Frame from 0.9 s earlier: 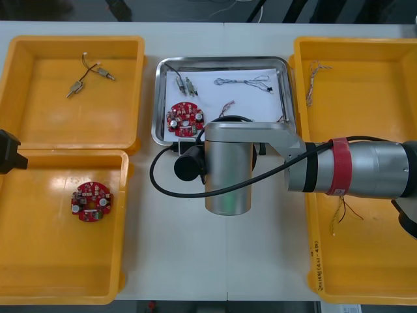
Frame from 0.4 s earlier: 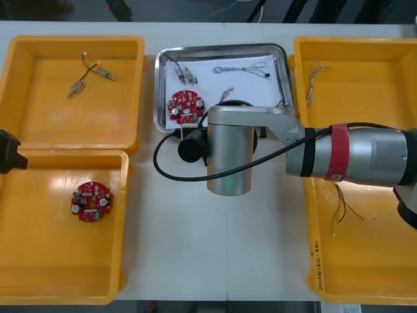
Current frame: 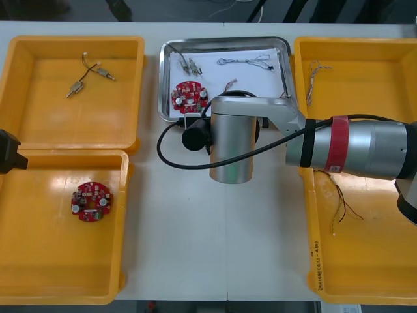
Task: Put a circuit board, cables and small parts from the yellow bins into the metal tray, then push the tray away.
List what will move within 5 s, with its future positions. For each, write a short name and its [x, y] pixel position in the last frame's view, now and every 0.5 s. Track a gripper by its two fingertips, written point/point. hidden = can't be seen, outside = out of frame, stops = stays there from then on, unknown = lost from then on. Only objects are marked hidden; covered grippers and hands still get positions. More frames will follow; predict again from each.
metal tray with parts: [226, 79] [227, 69] [227, 66] stops
robot's right gripper: [232, 119]/[232, 114] [233, 106]/[233, 102] [233, 103]/[233, 99] [233, 110]/[234, 91] [233, 116]/[235, 96] [233, 130]/[237, 106] [242, 124]/[256, 102] [301, 122]/[323, 111] [364, 140]/[389, 137] [401, 161]/outside [404, 166]/outside

